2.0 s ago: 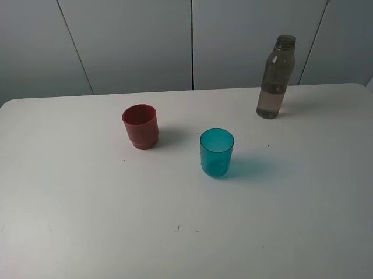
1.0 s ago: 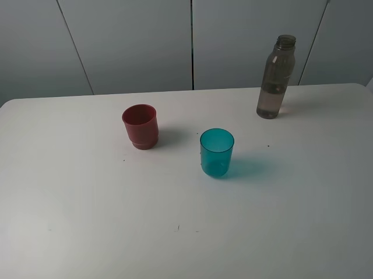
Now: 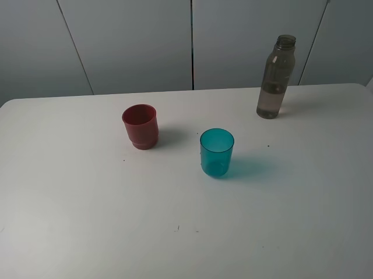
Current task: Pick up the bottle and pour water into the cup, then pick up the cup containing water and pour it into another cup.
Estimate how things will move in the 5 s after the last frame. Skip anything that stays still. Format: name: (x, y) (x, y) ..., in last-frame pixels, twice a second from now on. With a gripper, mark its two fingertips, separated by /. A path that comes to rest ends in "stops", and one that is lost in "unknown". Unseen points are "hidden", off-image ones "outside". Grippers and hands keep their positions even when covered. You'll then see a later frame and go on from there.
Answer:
black robot gripper: outside outside outside outside (327, 81)/(362, 77) (290, 92)/(323, 87) (269, 97)/(301, 92) (266, 94)/(297, 90) (262, 92)/(292, 88) (258, 89)/(288, 86) (254, 87)/(284, 84)

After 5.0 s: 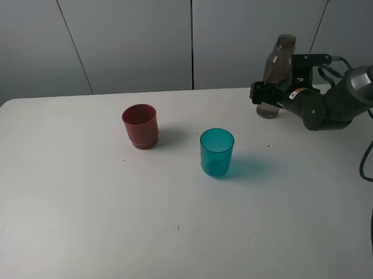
smoky translucent bottle: (276, 78) (276, 78) (276, 78) (276, 78) (276, 78) (276, 78) (278, 76) (284, 61) (302, 62) (291, 71) (279, 77)
black robot gripper: (254, 87)/(284, 84) (255, 84)/(286, 82) (257, 82)/(288, 80) (256, 82)/(287, 80) (255, 83)/(285, 81) (258, 82)/(283, 80) (260, 81)/(284, 79) (263, 70)/(291, 68) (278, 73)/(309, 70) (270, 87)/(299, 72) (261, 95)/(285, 74)

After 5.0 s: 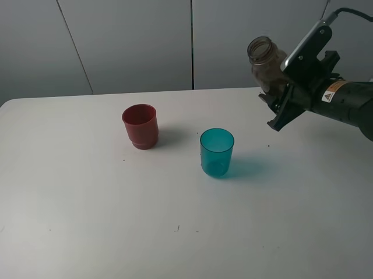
smoky translucent bottle: (278, 77) (266, 103) (262, 98) (260, 103) (258, 108) (260, 108) (260, 108) (260, 107) (261, 105) (260, 104) (258, 98)
black robot gripper: (260, 95)/(284, 74) (255, 119)/(271, 94) (256, 112)/(267, 87) (256, 117)/(264, 91) (256, 122)/(261, 95) (260, 122)/(262, 95) (263, 121)/(261, 94) (266, 120)/(260, 94) (266, 118)/(259, 91) (266, 116)/(258, 91) (265, 110)/(255, 84)

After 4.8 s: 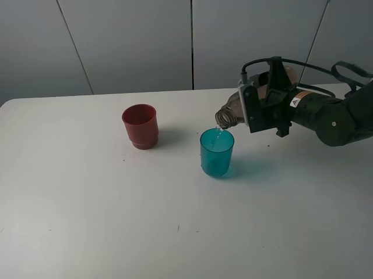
smoky translucent bottle: (258, 98) (258, 98) (257, 96) (256, 93) (255, 89) (253, 87) (252, 87) (249, 94) (244, 95) (269, 68) (269, 65)
black robot gripper: (265, 110)/(255, 84) (266, 109)/(253, 85) (266, 107)/(252, 83) (266, 104)/(251, 80) (266, 100)/(249, 77) (265, 97)/(246, 76) (264, 97)/(245, 75) (255, 106)/(248, 81) (240, 110)/(250, 84) (251, 80)/(277, 70) (249, 73)/(276, 69)

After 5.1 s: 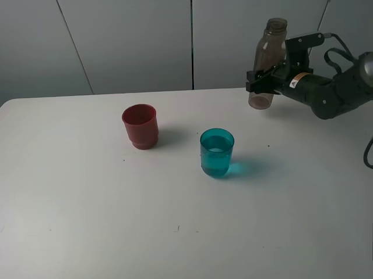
smoky translucent bottle: (268, 65) (266, 68) (265, 74) (264, 78) stops
black robot gripper: (248, 73)/(274, 69) (247, 76)/(273, 72) (247, 82)/(272, 77) (246, 85)/(273, 80) (245, 87)/(277, 81) (249, 93)/(282, 86) (249, 113)/(281, 101) (244, 148)/(273, 127) (233, 172)/(260, 145) (229, 192)/(252, 162) (226, 180)/(249, 149)

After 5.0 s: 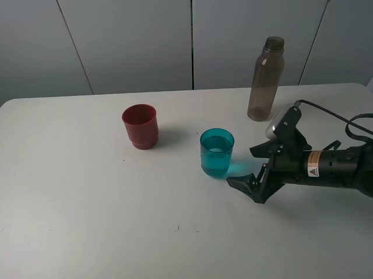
black robot gripper: (227, 180)/(249, 150) (222, 174)/(244, 144) (216, 172)/(237, 141) (211, 174)/(232, 142) (207, 172)/(229, 140) (204, 169)/(225, 138) (203, 166)/(224, 135) (198, 164)/(219, 132) (195, 162)/(216, 131) (191, 161)/(213, 131) (190, 160)/(212, 130)

